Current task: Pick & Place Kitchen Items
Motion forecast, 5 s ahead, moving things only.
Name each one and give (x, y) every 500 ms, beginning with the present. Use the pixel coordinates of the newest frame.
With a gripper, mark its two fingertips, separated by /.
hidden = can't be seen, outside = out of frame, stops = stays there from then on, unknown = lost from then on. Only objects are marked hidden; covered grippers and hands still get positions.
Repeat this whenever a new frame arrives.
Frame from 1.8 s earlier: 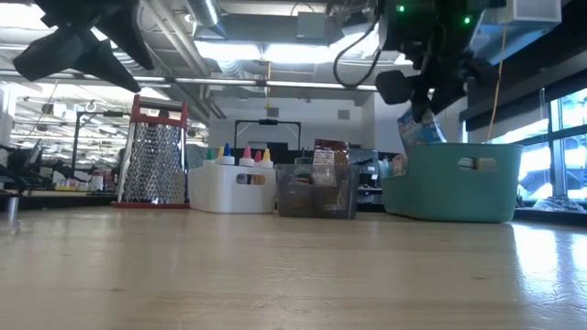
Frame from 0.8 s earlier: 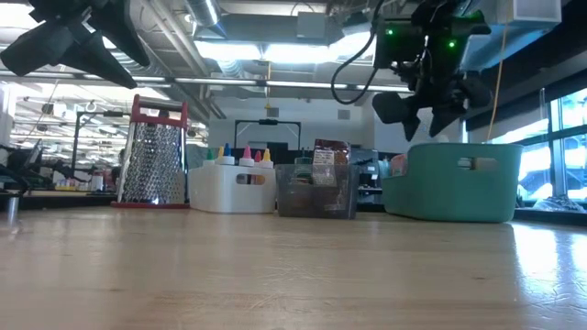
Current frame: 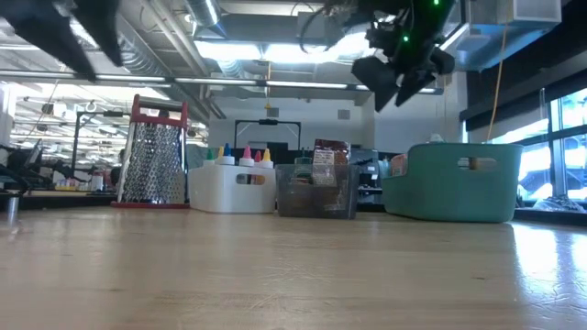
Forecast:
robot's left gripper: (130, 69)/(110, 86) (19, 28)/outside outside outside outside outside outside outside outside outside outside
robot's right gripper: (379, 112)/(398, 107) (363, 111)/(382, 108) (320, 80)/(340, 91) (277, 41)/(297, 66) (258, 4)/(277, 40) outside/(276, 37) outside/(273, 32) outside/(272, 34) outside/(272, 34) outside/(273, 32) outside

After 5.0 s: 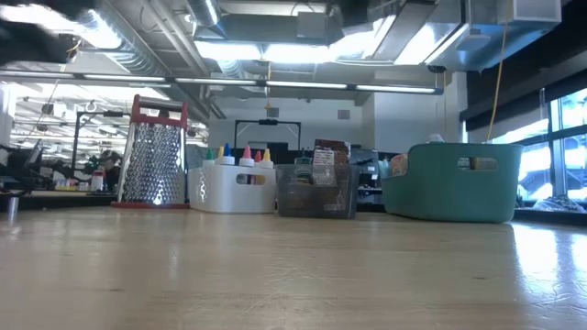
small grey container: hidden (150, 99) (234, 73) (238, 107) (242, 159) hidden hidden hidden hidden hidden hidden
robot's left gripper: outside (151, 101)/(135, 96) (235, 77)/(232, 76) (240, 104)/(242, 104) (239, 154)/(240, 154) (241, 173)/(243, 174) (240, 182)/(242, 182) (239, 182)/(242, 182) (239, 176)/(240, 176) (233, 121)/(236, 118) (209, 68)/(210, 66)
robot's right gripper: outside outside outside outside (343, 35)/(348, 21) (345, 40)/(349, 26) (346, 41)/(350, 27) (346, 42)/(350, 28) (346, 42)/(350, 28) (366, 38)/(364, 24) outside

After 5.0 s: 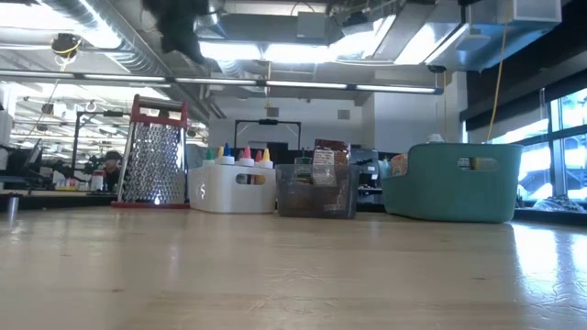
robot's left gripper: (209, 68)/(210, 66) (193, 86)/(193, 86) (191, 84)/(191, 84) (175, 83)/(175, 83) (173, 93)/(173, 93) stops
robot's right gripper: outside (463, 26)/(462, 26) (468, 94)/(468, 94) (464, 103)/(464, 103) (479, 69)/(479, 69) (491, 75)/(490, 75) stops

